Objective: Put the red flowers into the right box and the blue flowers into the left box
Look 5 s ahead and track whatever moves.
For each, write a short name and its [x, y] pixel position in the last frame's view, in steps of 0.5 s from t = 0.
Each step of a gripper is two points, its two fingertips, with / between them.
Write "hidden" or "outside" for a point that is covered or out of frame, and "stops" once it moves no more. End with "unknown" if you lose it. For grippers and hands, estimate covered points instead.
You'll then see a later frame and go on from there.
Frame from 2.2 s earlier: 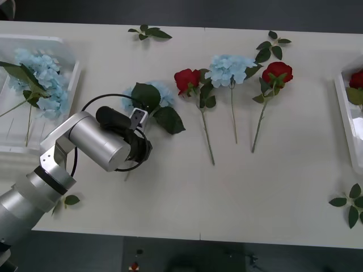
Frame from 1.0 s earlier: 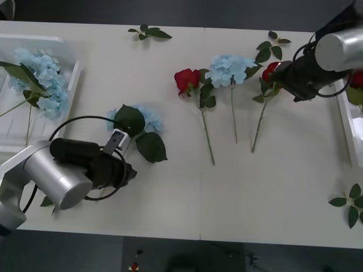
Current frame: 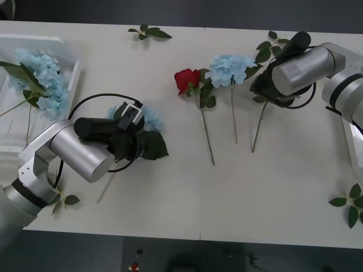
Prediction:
blue hydrangea with large leaves: [136, 134] [132, 104] [127, 74] [124, 56] hidden hidden hidden hidden [8, 85] [10, 90] [10, 90]
red rose: [272, 89] [287, 81] [302, 73] [311, 68] hidden hidden hidden hidden hidden hidden hidden
robot's left gripper: [146, 146]/[122, 132] [136, 143]/[126, 137] [150, 123]/[150, 123] [82, 40]/[82, 40] outside outside [11, 75]/outside [98, 105]/[76, 82] [142, 122]/[118, 106] [163, 125]/[136, 113] [175, 120]/[147, 115]
robot's right gripper: [253, 90]/[278, 102] [263, 95]/[268, 97] [269, 95]/[270, 96] [351, 65]/[351, 65] outside outside outside outside [306, 81]/[329, 93] [246, 82]/[269, 88] [219, 84]/[244, 84]

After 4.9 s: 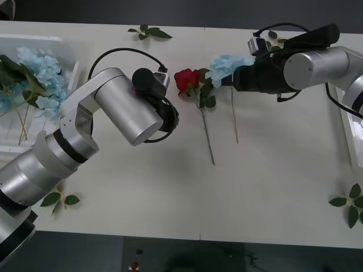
blue hydrangea: [230, 77] [230, 77] [230, 77] [228, 77] [231, 63] [253, 43] [262, 37] [250, 42] [230, 47] [210, 42] [191, 36]
robot's left gripper: [176, 121]/[147, 114] [155, 117]/[130, 108] [133, 111]/[111, 100] [127, 121]/[111, 104] [139, 129]/[126, 110] [153, 136]/[143, 115] [183, 147]/[176, 125] [202, 145]/[198, 128] [219, 137]/[213, 122] [224, 134]/[217, 120] [232, 115]/[227, 106]
robot's right gripper: [224, 82]/[248, 83] [211, 89]/[236, 88] [211, 92]/[236, 91] [220, 95]/[228, 94] [225, 87]/[225, 87] [251, 60]/[251, 60] [268, 64]/[268, 64] [246, 69]/[246, 68] [223, 76]/[223, 76] [203, 66]/[203, 66] [187, 68]/[187, 68]

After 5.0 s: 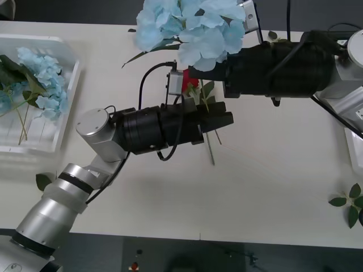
blue hydrangea: [191, 36] [186, 35] [163, 30] [101, 17] hidden hidden [19, 66] [20, 69] [20, 74] stops
robot's left gripper: [232, 115]/[227, 106] [229, 108]/[229, 108] [210, 107]/[210, 107] [141, 74]/[141, 74] [36, 46]/[36, 46] outside outside outside [90, 73]/[72, 64] [152, 96]/[126, 93] [192, 103]/[163, 101]
robot's right gripper: [187, 68]/[187, 68] [185, 67]/[185, 67] [183, 70]/[188, 60] [191, 66]/[198, 58] [249, 83]/[259, 78] [299, 80]/[296, 75] [292, 110]/[281, 99] [271, 114]/[265, 100] [270, 112]/[265, 98] [269, 111]/[265, 97] [268, 107]/[265, 95]

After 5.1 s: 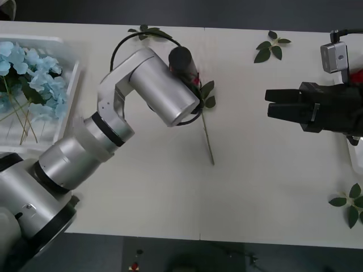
robot's left gripper: [199, 103]/[171, 101] [210, 107]/[184, 107] [213, 114]/[189, 112] [211, 125]/[191, 120] [213, 137]/[186, 128] [203, 134]/[185, 126] [199, 133]/[188, 126] [204, 127]/[179, 116] [216, 122]/[189, 111] [220, 141]/[195, 129] [209, 139]/[203, 135]

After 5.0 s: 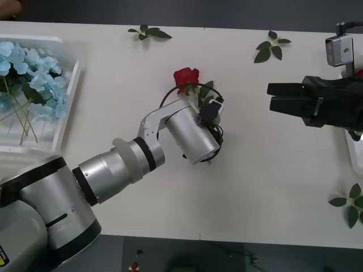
red rose: [196, 96] [199, 94] [157, 105] [133, 125] [133, 125] [133, 125] [133, 126] [132, 126] [137, 111] [150, 75] [165, 44]
robot's left gripper: [209, 139]/[203, 135] [190, 130]/[190, 130] [133, 143]/[133, 142] [120, 165]/[106, 157] [141, 132]/[114, 122] [145, 127]/[117, 116] [137, 131]/[111, 121] [132, 133]/[130, 132] [139, 135]/[139, 135] [148, 81]/[148, 81] [172, 66]/[171, 66]

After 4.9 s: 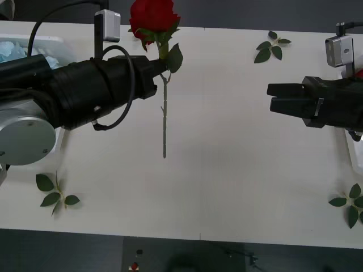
red rose: [161, 45] [183, 41] [206, 36] [217, 35] [225, 34] [229, 32] [231, 31] [231, 31] [232, 30] [237, 29] [298, 18]
robot's left gripper: [163, 64]/[163, 64] [195, 61]/[195, 61] [212, 47]/[212, 47] [231, 39]/[231, 39] [232, 44]/[232, 44] [236, 41]/[236, 41] [237, 40]/[236, 40] [237, 40]/[236, 40] [236, 40]/[236, 40] [194, 51]/[182, 50] [103, 68]/[100, 67]
robot's right gripper: [271, 101]/[267, 89] [271, 104]/[267, 90] [270, 111]/[264, 97] [250, 126]/[246, 109] [242, 124]/[242, 108] [221, 123]/[225, 109] [211, 116]/[216, 104] [212, 112]/[215, 107] [214, 110]/[214, 110] [214, 109]/[214, 108] [262, 89]/[262, 89]

